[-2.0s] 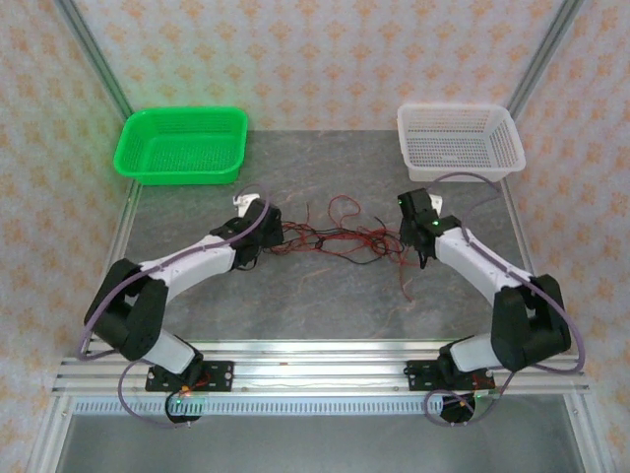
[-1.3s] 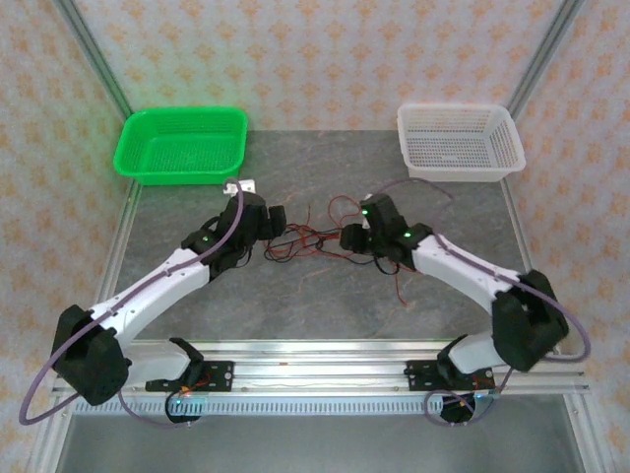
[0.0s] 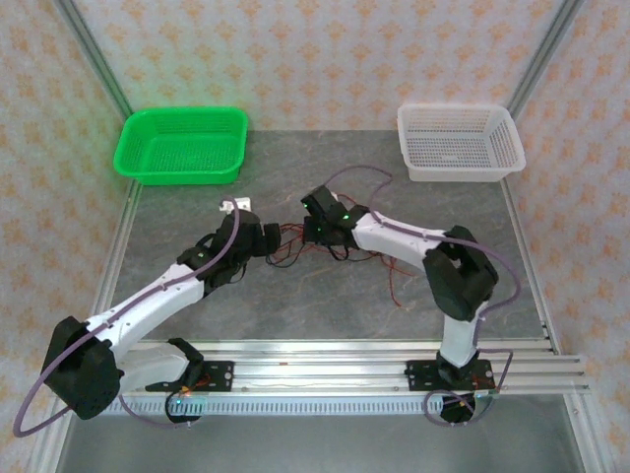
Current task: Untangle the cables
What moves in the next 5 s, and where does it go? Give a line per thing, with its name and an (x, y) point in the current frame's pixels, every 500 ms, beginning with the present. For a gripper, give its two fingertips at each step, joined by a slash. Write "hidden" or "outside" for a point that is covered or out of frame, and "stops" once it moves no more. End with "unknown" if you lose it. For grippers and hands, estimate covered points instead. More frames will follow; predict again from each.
short black cable: (320, 236) (317, 227) (325, 212) (327, 200) (346, 145) (402, 126) (440, 112) (443, 115) (441, 136) (439, 149) (439, 149)
short red cable: (307, 235) (307, 231) (311, 224) (313, 216) (303, 217) stops
red cable: (369, 242) (360, 240) (360, 238) (355, 233) stops
red cable: (362, 246) (354, 242) (354, 237) (348, 230) stops
red cable: (317, 245) (317, 245) (320, 240) (319, 231) (311, 231) stops
long black cable: (329, 246) (327, 241) (334, 235) (335, 225) (327, 222) stops
robot's left gripper: (240, 231)/(271, 228) (256, 233)/(285, 232) (285, 226)/(313, 229) (287, 221)/(306, 222) (273, 235)/(287, 233) (267, 210)/(295, 209) (244, 198)/(280, 199) (228, 207)/(263, 204) (225, 206)/(260, 202) (228, 212)/(262, 207) (242, 218)/(273, 213)
robot's right gripper: (313, 232)/(314, 232) (310, 201)/(311, 201) (314, 189)/(314, 189) (320, 175)/(320, 175) (362, 123)/(362, 123) (421, 91)/(422, 91) (455, 80)/(455, 80) (459, 96)/(459, 96) (444, 143)/(445, 144) (447, 148)/(464, 156) (466, 120)/(485, 130)

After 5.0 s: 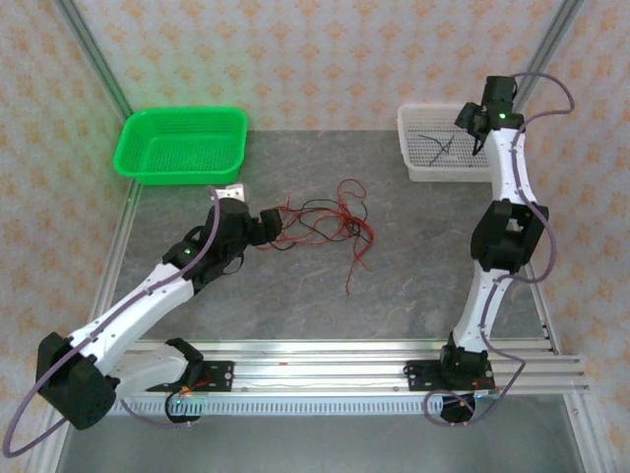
short red cable: (302, 217) (302, 217) (302, 217) (302, 216) (303, 214) (304, 207) (305, 193) (291, 169) (257, 149) (222, 128) (208, 123)
robot's left gripper: (242, 219)/(273, 214) (263, 234)/(284, 232) (277, 231)/(289, 231) (280, 224)/(291, 224) (283, 222)/(286, 223) (296, 200)/(296, 200) (295, 191)/(295, 191) (292, 161)/(292, 161) (243, 109)/(243, 109) (208, 99)/(208, 99) (189, 107)/(189, 107)
robot's right gripper: (466, 120)/(485, 129) (442, 148)/(459, 155) (439, 189)/(452, 195) (440, 197)/(451, 203) (443, 197)/(451, 202) (424, 204)/(431, 208) (331, 220)/(340, 223) (329, 229)/(338, 232) (332, 224)/(341, 227) (338, 215)/(347, 218) (344, 221)/(354, 223)

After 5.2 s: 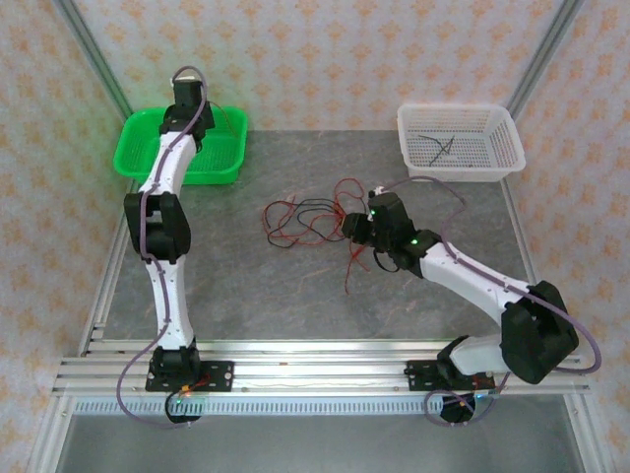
short red cable: (208, 124) (209, 146) stops
red cable: (351, 228) (351, 228) (351, 228) (351, 228) (351, 227) (351, 227) (346, 227) (335, 227) (326, 228) (324, 234) (323, 220)
red cable: (340, 230) (340, 230) (340, 230) (340, 230) (339, 230) (339, 230) (335, 228) (327, 223) (320, 220) (319, 227) (319, 227)
robot's left gripper: (190, 113)/(190, 113) (184, 137)/(202, 133) (178, 131)/(200, 125) (197, 124)/(222, 116) (212, 172)/(236, 164) (219, 194)/(243, 187) (223, 194)/(247, 188) (259, 201)/(281, 200) (272, 190)/(295, 191) (284, 186)/(306, 189) (286, 190)/(308, 192)
robot's right gripper: (347, 223)/(357, 225) (349, 224)/(359, 226) (349, 227)/(359, 229) (333, 233)/(343, 235) (329, 225)/(338, 227) (330, 227)/(338, 228) (328, 217)/(328, 217) (309, 180)/(310, 180) (304, 186)/(304, 187) (304, 181)/(304, 181) (312, 169)/(312, 169)

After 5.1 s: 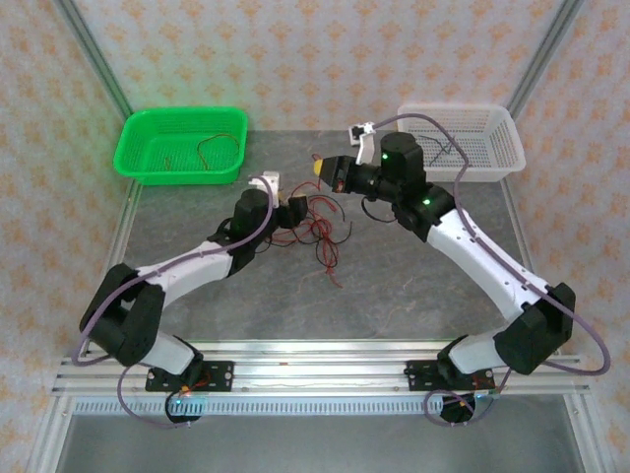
red cable: (323, 217) (309, 198) (296, 180) (281, 157) (247, 126) (216, 113) (192, 113) (195, 131) (207, 141) (214, 140) (215, 141)
robot's left gripper: (280, 194)/(302, 196) (284, 191)/(284, 191) (275, 157)/(275, 157) (255, 136)/(255, 136) (209, 95)/(209, 95) (161, 61)/(161, 61) (143, 78)/(143, 78) (168, 122)/(168, 122) (167, 141)/(184, 135) (162, 115)/(181, 108) (178, 129)/(198, 121)
robot's right gripper: (316, 166)/(316, 166) (322, 162)/(322, 162) (335, 170)/(341, 172) (331, 192)/(345, 196) (310, 217)/(325, 220) (312, 230)/(326, 233) (315, 229)/(329, 232) (311, 233)/(326, 235) (311, 233)/(325, 235) (317, 235)/(332, 238) (333, 241)/(347, 242)

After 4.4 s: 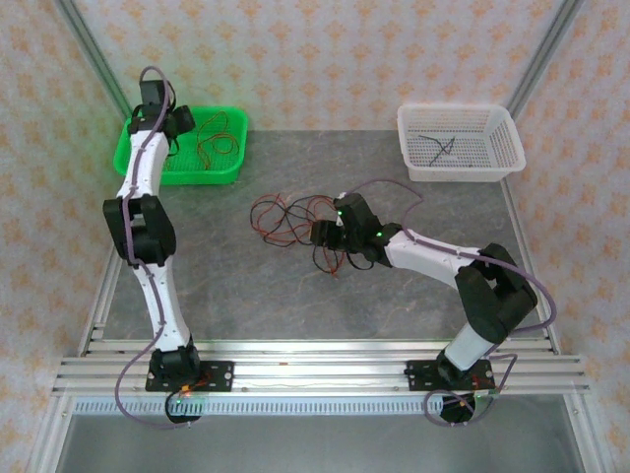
red cable: (319, 229) (319, 229) (319, 229) (318, 228) (314, 225) (312, 213) (313, 207) (316, 199) (320, 188) (323, 157) (329, 127)
red cable: (287, 226) (287, 226) (287, 226) (288, 226) (290, 226) (306, 236) (309, 236) (311, 236) stops
long black cable: (304, 228) (304, 228) (304, 228) (304, 229) (305, 234) (312, 239) (314, 239) (317, 240) (321, 241) (324, 243) (326, 244)
robot's left gripper: (164, 125)/(183, 118) (174, 121)/(194, 112) (199, 163)/(219, 155) (218, 177)/(238, 171) (255, 192)/(275, 190) (280, 206)/(299, 208) (272, 204)/(292, 206) (255, 206)/(273, 205) (245, 210)/(262, 206) (247, 213)/(264, 210) (245, 199)/(263, 197)
robot's right gripper: (314, 234)/(329, 236) (331, 240)/(346, 241) (335, 243)/(345, 243) (340, 247)/(341, 247) (326, 226)/(326, 226) (323, 203)/(323, 203) (324, 194)/(324, 194) (327, 191)/(327, 191) (344, 163)/(344, 163) (355, 134)/(355, 133) (355, 82)/(355, 82)

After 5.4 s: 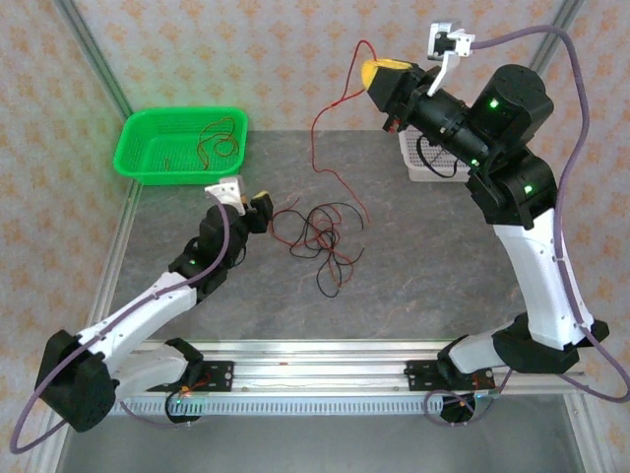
red cable: (340, 123) (316, 168) (312, 196) (309, 219) (311, 218) (293, 193) (253, 140) (206, 99) (174, 89) (193, 129) (189, 132)
robot's left gripper: (243, 195)/(263, 193) (246, 159)/(269, 165) (294, 163)/(310, 186) (303, 178)/(313, 197) (313, 187)/(313, 188) (291, 165)/(291, 165) (238, 119)/(238, 119) (192, 76)/(192, 76) (154, 65)/(154, 65) (176, 111)/(176, 111) (173, 112)/(173, 112)
robot's right gripper: (364, 66)/(364, 66) (342, 129)/(342, 129) (333, 178)/(333, 178) (330, 180)/(330, 180) (334, 177)/(334, 177) (333, 183)/(341, 156) (336, 193)/(353, 173) (335, 227)/(352, 212) (331, 237)/(349, 226) (326, 239)/(344, 230) (324, 242)/(342, 234)

